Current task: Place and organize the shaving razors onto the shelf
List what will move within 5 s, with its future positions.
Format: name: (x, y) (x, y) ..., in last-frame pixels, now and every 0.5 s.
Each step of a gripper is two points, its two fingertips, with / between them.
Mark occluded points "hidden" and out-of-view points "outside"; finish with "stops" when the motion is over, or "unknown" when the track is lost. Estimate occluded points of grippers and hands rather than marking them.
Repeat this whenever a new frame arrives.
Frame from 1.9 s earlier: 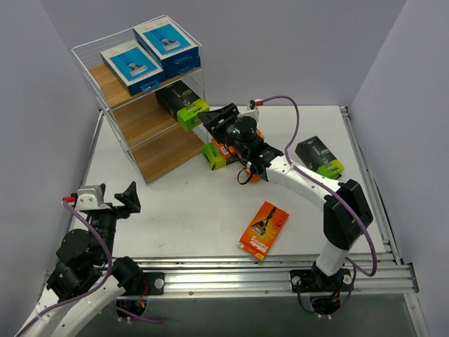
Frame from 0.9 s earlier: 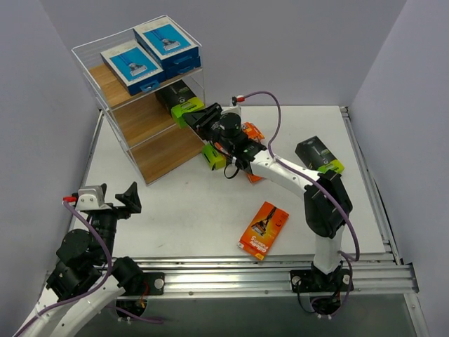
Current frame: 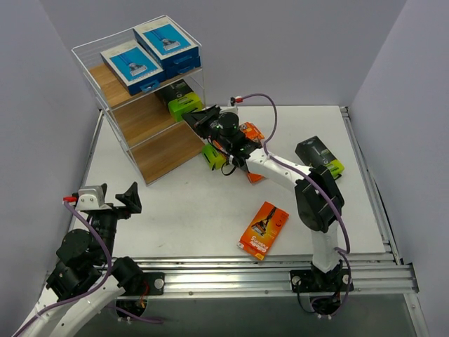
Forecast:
robot's right gripper: (184, 114)/(184, 115) (184, 111)/(184, 112) (186, 108)/(186, 109) (187, 106)/(187, 108) (184, 101)/(187, 114) (198, 119)/(202, 131) (232, 147)/(241, 155) (241, 175)/(246, 179) (210, 166)/(212, 169) (196, 157)/(198, 161) (200, 162)/(202, 167)

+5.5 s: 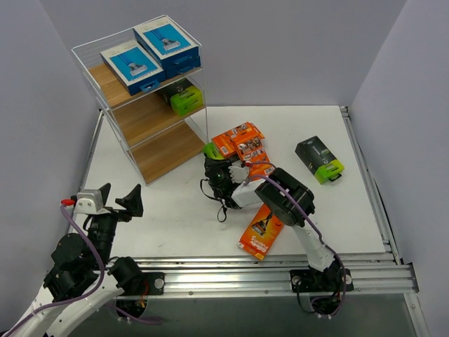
black and green razor box: (227, 150) (228, 148) (229, 147) (234, 149) (240, 151) (251, 157) (250, 175) (249, 191) (247, 200) (238, 207) (220, 207)
orange razor pack: (238, 140) (239, 138) (240, 137) (243, 138) (245, 139) (254, 137) stops
orange razor pack: (255, 158) (256, 157) (257, 156) (264, 157) (273, 157) (278, 160) stops
robot's left gripper: (110, 183)/(139, 184) (111, 183)/(139, 184) (111, 183)/(139, 184) (110, 183)/(139, 184) (110, 183)/(139, 184) (113, 181)/(143, 183) (118, 180)/(147, 183) (121, 180)/(150, 184) (122, 180)/(151, 184) (123, 179)/(152, 184) (125, 179)/(154, 185)
robot's right gripper: (208, 158)/(209, 163) (211, 158)/(212, 162) (215, 160)/(215, 161) (226, 166)/(227, 167) (239, 161)/(239, 162) (257, 163)/(258, 164) (253, 184)/(254, 185) (256, 204)/(256, 205) (254, 213)/(254, 214) (246, 225)/(247, 225) (229, 226)/(229, 226)

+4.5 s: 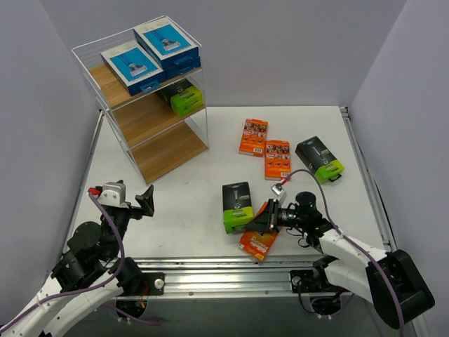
black and green razor box: (238, 208) (220, 207) (206, 208) stops
robot's right gripper: (245, 226)/(246, 227) (227, 225)/(228, 225) (221, 225)/(225, 226) (224, 217)/(228, 219) (219, 237)/(222, 240) (216, 235)/(219, 239) (215, 232)/(217, 236) (214, 228)/(215, 231) (217, 228)/(218, 230) stops

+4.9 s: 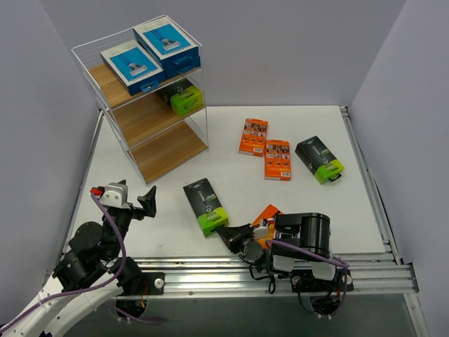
black and green razor box: (206, 207) (204, 206) (198, 191) (190, 179) (187, 182) (185, 187) (183, 192) (183, 194) (182, 196) (182, 199) (182, 201)
robot's left gripper: (126, 180)/(155, 185) (126, 180)/(155, 185) (123, 180)/(151, 185) (106, 181)/(133, 177) (147, 205)/(158, 192) (165, 217)/(171, 200) (169, 212)/(174, 194) (173, 212)/(177, 194) (176, 213)/(181, 195) (176, 212)/(179, 202) (174, 213)/(178, 203)
robot's right gripper: (218, 228)/(218, 229) (212, 224)/(213, 226) (207, 206)/(208, 207) (190, 178)/(192, 179) (189, 186)/(190, 187) (191, 197)/(192, 198) (189, 206)/(190, 207) (186, 208)/(187, 209) (183, 211)/(184, 212) (187, 218)/(188, 218) (186, 218)/(188, 219)

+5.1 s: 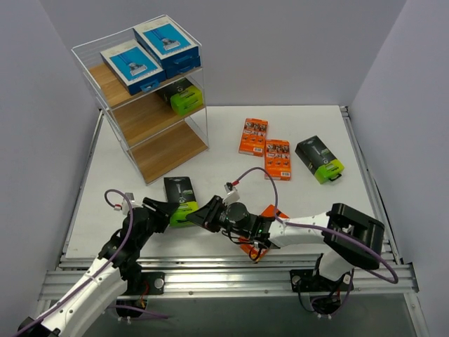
black and green razor box: (182, 201) (173, 183) (168, 157) (166, 149) (166, 141) (161, 138) (152, 135) (152, 129) (150, 122) (150, 119) (150, 118)
robot's left gripper: (172, 213)/(177, 204) (163, 196)/(169, 188) (158, 172)/(166, 164) (155, 164)/(164, 155) (151, 151)/(159, 142) (147, 148)/(154, 138) (138, 145)/(144, 135) (139, 141)/(145, 130) (139, 133)/(145, 122) (138, 131)/(144, 120) (140, 129)/(145, 118)
robot's right gripper: (187, 216)/(190, 218) (199, 209)/(203, 211) (210, 214)/(214, 217) (215, 209)/(219, 212) (220, 203)/(224, 207) (219, 204)/(224, 208) (218, 203)/(222, 207) (218, 189)/(222, 194) (217, 193)/(222, 197) (191, 153)/(194, 155) (169, 148)/(172, 149)

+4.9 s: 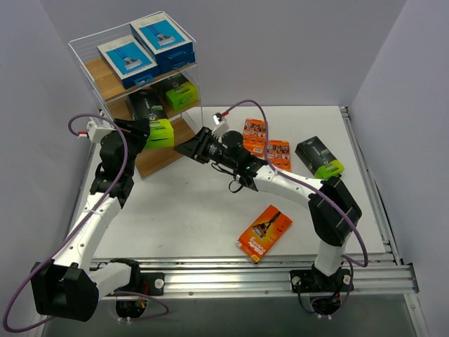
robot's left gripper: (139, 129)/(145, 118) (140, 128)/(146, 117) (140, 128)/(146, 116) (140, 131)/(149, 114) (139, 137)/(150, 120) (132, 137)/(147, 121) (126, 139)/(146, 126) (93, 160)/(118, 146) (96, 170)/(120, 155) (97, 167)/(121, 153) (99, 166)/(124, 153)
robot's right gripper: (175, 148)/(178, 150) (163, 147)/(166, 148) (158, 141)/(161, 143) (160, 135)/(163, 137) (158, 134)/(161, 136) (158, 134)/(161, 135) (160, 138)/(163, 140) (166, 137)/(169, 139) (158, 128)/(163, 131) (158, 135)/(162, 138) (155, 131)/(159, 134)

